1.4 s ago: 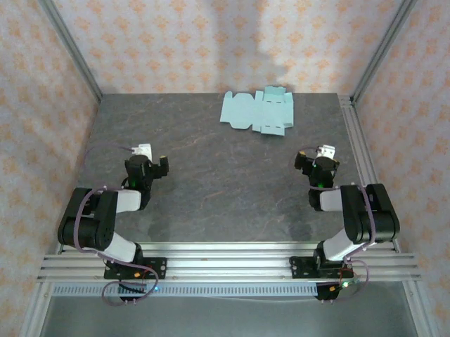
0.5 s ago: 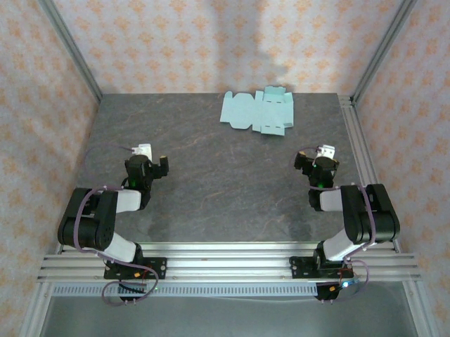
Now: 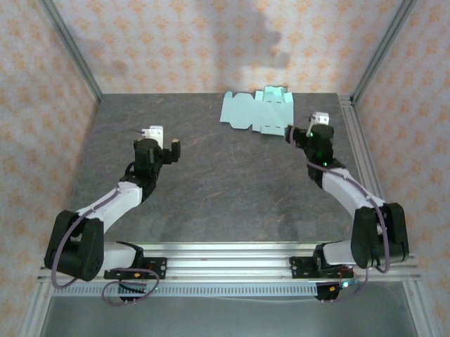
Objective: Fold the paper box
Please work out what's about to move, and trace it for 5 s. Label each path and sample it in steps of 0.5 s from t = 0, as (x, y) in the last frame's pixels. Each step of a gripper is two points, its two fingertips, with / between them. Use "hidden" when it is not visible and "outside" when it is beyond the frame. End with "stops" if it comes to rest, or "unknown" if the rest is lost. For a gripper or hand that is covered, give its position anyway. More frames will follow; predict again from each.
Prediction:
light blue paper box: (258, 111) (258, 111) (258, 112) (258, 112) (251, 129) (241, 147) (231, 158) stops
robot's left gripper: (147, 140)/(174, 141) (179, 147)/(204, 153) (181, 149)/(206, 155) (181, 150)/(206, 156) (183, 150)/(208, 154) (183, 153)/(208, 155) (199, 152)/(220, 149) (221, 160)/(228, 158) stops
robot's right gripper: (294, 127)/(319, 130) (284, 121)/(301, 128) (282, 117)/(290, 124) (285, 126)/(286, 127) (286, 135)/(287, 136) (265, 166)/(266, 166) (268, 147)/(286, 158) (266, 146)/(283, 154) (264, 152)/(275, 156) (263, 150)/(269, 154) (264, 152)/(264, 152)

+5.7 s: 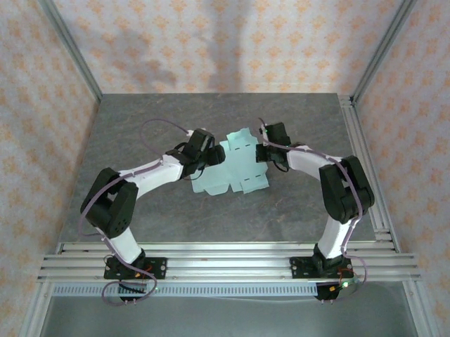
light blue paper box: (231, 165) (231, 168) (226, 175) (221, 176) (219, 176) (220, 174) (217, 182) (216, 181) (215, 181) (214, 178) (212, 177)
robot's left gripper: (204, 157)/(220, 153) (195, 150)/(210, 143) (216, 137)/(232, 130) (222, 139)/(238, 133) (214, 141)/(230, 135) (214, 141)/(230, 134) (217, 139)/(234, 132) (222, 143)/(238, 136) (224, 145)/(240, 138) (211, 135)/(229, 129) (191, 146)/(211, 143)
robot's right gripper: (260, 151)/(261, 151) (260, 151)/(260, 151) (252, 151)/(252, 151) (248, 156)/(248, 156) (248, 162)/(254, 161) (251, 163)/(251, 162) (246, 164)/(246, 164) (243, 162)/(243, 162) (243, 162)/(243, 162) (242, 159)/(242, 159) (240, 159)/(240, 159)

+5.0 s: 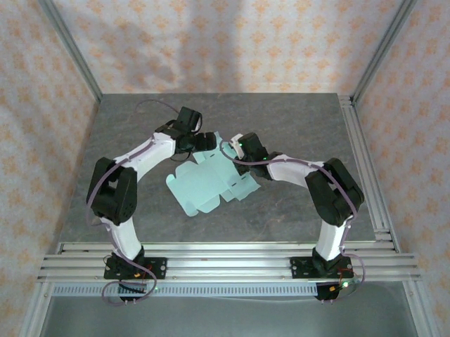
robot's left gripper: (191, 146)/(211, 143) (196, 155)/(214, 152) (202, 155)/(217, 152) (204, 165)/(220, 161) (198, 157)/(217, 151) (186, 153)/(208, 148) (185, 153)/(208, 148) (185, 153)/(208, 149) (182, 153)/(205, 148) (171, 152)/(192, 143) (162, 150)/(184, 141)
robot's right gripper: (240, 159)/(240, 159) (240, 159)/(240, 159) (240, 160)/(240, 160) (240, 161)/(240, 161) (241, 161)/(241, 161) (240, 161)/(245, 158) (239, 165)/(245, 162) (240, 167)/(241, 166) (241, 163)/(241, 163) (238, 155)/(239, 155) (230, 151)/(230, 151)

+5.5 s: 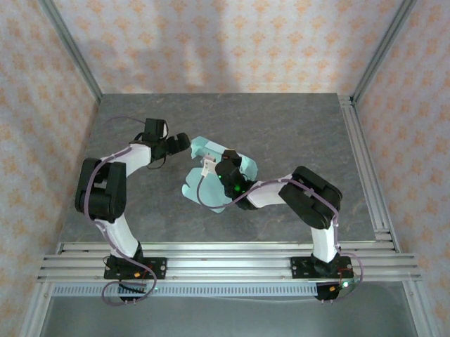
robot's left gripper: (166, 149)/(185, 142) (177, 150)/(195, 144) (180, 151)/(197, 145) (183, 146)/(194, 141) (190, 152)/(199, 149) (188, 159)/(198, 157) (191, 164)/(202, 163) stops

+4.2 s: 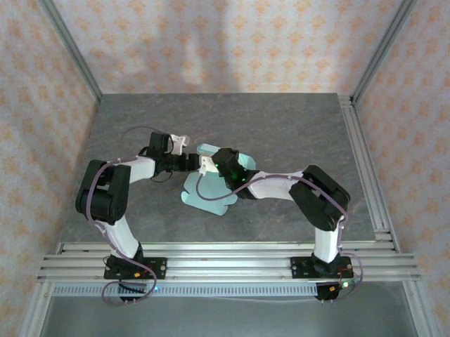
light blue paper box: (217, 178) (218, 177) (217, 177) (215, 179) (213, 180) (214, 184) (214, 183) (213, 179) (215, 173) (217, 167) (217, 169)
robot's left gripper: (194, 163)/(204, 162) (195, 163)/(203, 163) (194, 164)/(204, 164) (197, 164)/(205, 164) (198, 164)/(206, 165) (196, 162)/(204, 163) (197, 162)/(205, 163) (191, 158)/(204, 158) (180, 151)/(194, 150) (179, 154)/(190, 152) (180, 152)/(189, 150)
robot's right gripper: (224, 151)/(224, 150) (224, 152)/(224, 152) (222, 152)/(222, 152) (222, 152)/(222, 152) (222, 152)/(222, 152) (226, 153)/(226, 153) (226, 154)/(226, 154) (226, 149)/(226, 149) (225, 142)/(225, 142) (220, 141)/(220, 140) (221, 145)/(221, 144)

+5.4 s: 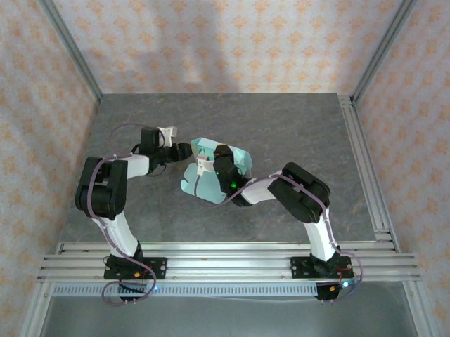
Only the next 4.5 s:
light blue paper box: (217, 171) (216, 170) (216, 170) (217, 170) (217, 169) (221, 172) (225, 174) (228, 176) stops
robot's left gripper: (184, 151)/(192, 149) (190, 153)/(199, 153) (196, 153)/(204, 153) (202, 153)/(204, 153) (202, 154)/(203, 154) (202, 154)/(202, 154) (210, 158)/(210, 158) (213, 160)/(213, 160) stops
robot's right gripper: (221, 145)/(221, 145) (222, 145)/(222, 145) (222, 146)/(222, 146) (223, 146)/(223, 145) (220, 158)/(223, 145) (216, 163)/(234, 144) (229, 123)/(246, 122) (223, 141)/(234, 145) (220, 147)/(229, 151) (221, 147)/(229, 150)

